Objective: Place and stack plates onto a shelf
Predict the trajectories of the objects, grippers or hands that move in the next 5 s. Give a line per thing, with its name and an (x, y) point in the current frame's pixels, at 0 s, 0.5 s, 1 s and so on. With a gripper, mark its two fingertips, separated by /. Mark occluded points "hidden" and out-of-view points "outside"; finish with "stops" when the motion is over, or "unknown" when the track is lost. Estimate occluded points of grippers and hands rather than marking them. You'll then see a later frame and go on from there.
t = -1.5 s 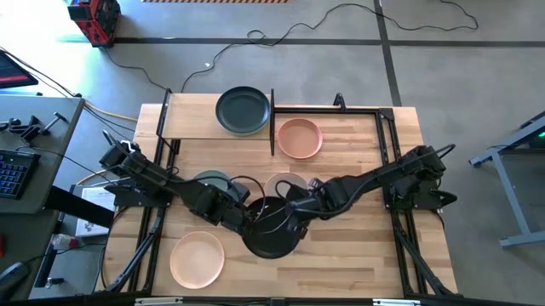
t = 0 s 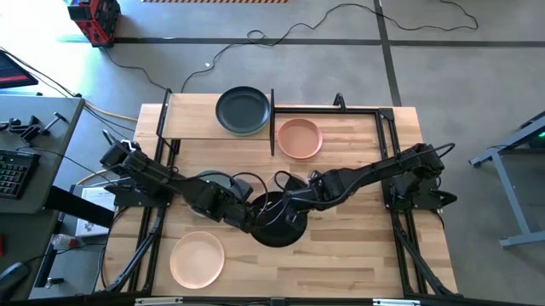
black plate: (278, 219) (278, 221) (278, 223) (279, 222) (276, 223) (274, 222) (272, 220) (268, 194) (258, 144) (247, 105) (244, 100)
robot's left gripper: (251, 206)/(252, 206) (252, 207)/(253, 207) (254, 207)/(254, 207) (253, 207)/(254, 208) (252, 204)/(257, 207) (256, 209)/(257, 209) (254, 207)/(255, 207) (245, 184)/(245, 184) (231, 133)/(231, 133) (221, 102)/(222, 102) (220, 99)/(220, 99)
robot's right gripper: (295, 203)/(295, 203) (295, 204)/(295, 204) (293, 209)/(295, 204) (294, 206)/(294, 206) (293, 207)/(293, 207) (290, 208)/(290, 208) (289, 210)/(292, 204) (292, 185)/(296, 177) (294, 172)/(297, 163) (294, 157)/(299, 150) (295, 149)/(300, 142)

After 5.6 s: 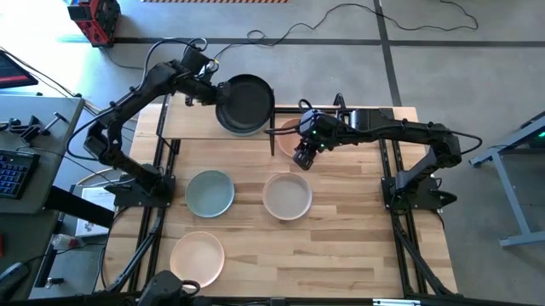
robot's left gripper: (224, 103)/(224, 103) (219, 105)/(220, 105) (218, 105)/(220, 105) (215, 109)/(219, 108) (210, 106)/(215, 106) (207, 106)/(212, 106) (208, 106)/(209, 106) (209, 125)/(209, 125) (210, 155)/(211, 155) (208, 165)/(208, 165) (207, 162)/(207, 162)
robot's right gripper: (295, 149)/(300, 142) (295, 150)/(300, 143) (296, 149)/(300, 142) (296, 149)/(300, 142) (296, 149)/(300, 142) (296, 149)/(300, 142) (296, 149)/(300, 142) (296, 149)/(300, 142) (300, 152)/(303, 144) (299, 160)/(299, 152) (311, 163)/(311, 156)

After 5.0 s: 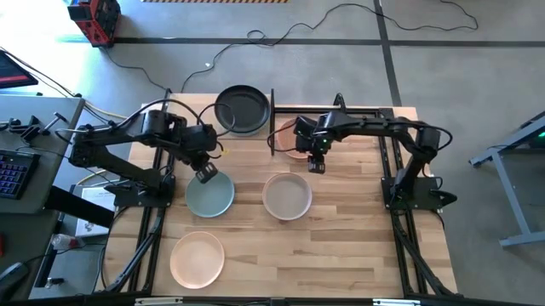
salmon pink plate: (300, 139) (300, 139) (300, 139) (300, 139) (301, 139) (306, 138) (316, 136) (318, 142) (316, 154) (307, 166) (292, 179)
robot's left gripper: (207, 162)/(207, 162) (208, 158)/(208, 158) (208, 157)/(208, 157) (207, 154)/(208, 154) (207, 152)/(208, 152) (206, 153)/(207, 153) (202, 159)/(202, 159) (203, 158)/(206, 162) (213, 161)/(217, 165) (217, 166)/(222, 167) (222, 171)/(227, 171)
robot's right gripper: (311, 163)/(311, 156) (305, 160)/(304, 153) (308, 163)/(307, 156) (307, 163)/(305, 156) (307, 162)/(306, 158) (311, 159)/(311, 159) (313, 153)/(313, 153) (313, 158)/(313, 158) (315, 178)/(315, 178) (315, 184)/(315, 184) (310, 204)/(310, 204)

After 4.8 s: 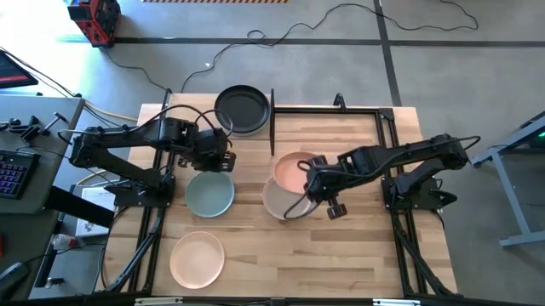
salmon pink plate: (297, 173) (283, 189) (276, 188) (276, 185) (277, 183) (275, 184) (263, 183) (247, 163) (228, 140) (207, 120) (185, 103)
robot's left gripper: (217, 169)/(222, 170) (234, 173)/(239, 173) (244, 179)/(249, 180) (249, 181)/(254, 182) (252, 180)/(252, 180) (251, 180)/(251, 180) (241, 177)/(241, 177) (222, 158)/(222, 158) (201, 136)/(201, 136) (179, 129)/(179, 129) (159, 119)/(159, 119)
robot's right gripper: (312, 194)/(312, 194) (303, 212)/(303, 212) (295, 210)/(295, 210) (293, 206)/(293, 206) (292, 206)/(292, 206) (291, 206)/(291, 205) (300, 203)/(297, 194) (302, 196)/(299, 187) (298, 167)/(297, 158) (302, 140)/(302, 131) (304, 132)/(303, 124)

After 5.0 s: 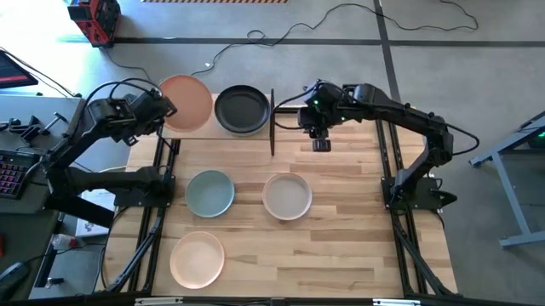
robot's left gripper: (159, 119)/(159, 119) (162, 116)/(162, 116) (165, 119)/(165, 119) (164, 119)/(165, 119) (167, 117)/(169, 116) (175, 111)/(177, 111) (190, 111)/(192, 110) (195, 120)/(196, 120) (190, 127)/(192, 127) (189, 129)/(191, 129) (188, 125)/(190, 125)

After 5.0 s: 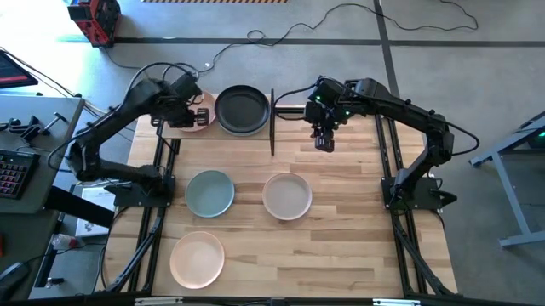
robot's left gripper: (188, 125)/(190, 125) (197, 140)/(198, 141) (201, 163)/(201, 164) (197, 175)/(198, 176) (202, 183)/(202, 185) (208, 186)/(209, 189) (223, 198)/(225, 202) (219, 208)/(221, 211) (226, 209)/(227, 211) (220, 211)/(222, 213) (220, 211)/(220, 212)
robot's right gripper: (311, 137)/(312, 129) (304, 155)/(306, 148) (290, 170)/(293, 164) (289, 179)/(293, 172) (288, 177)/(292, 170) (288, 177)/(292, 171) (290, 187)/(294, 180) (290, 193)/(293, 186) stops

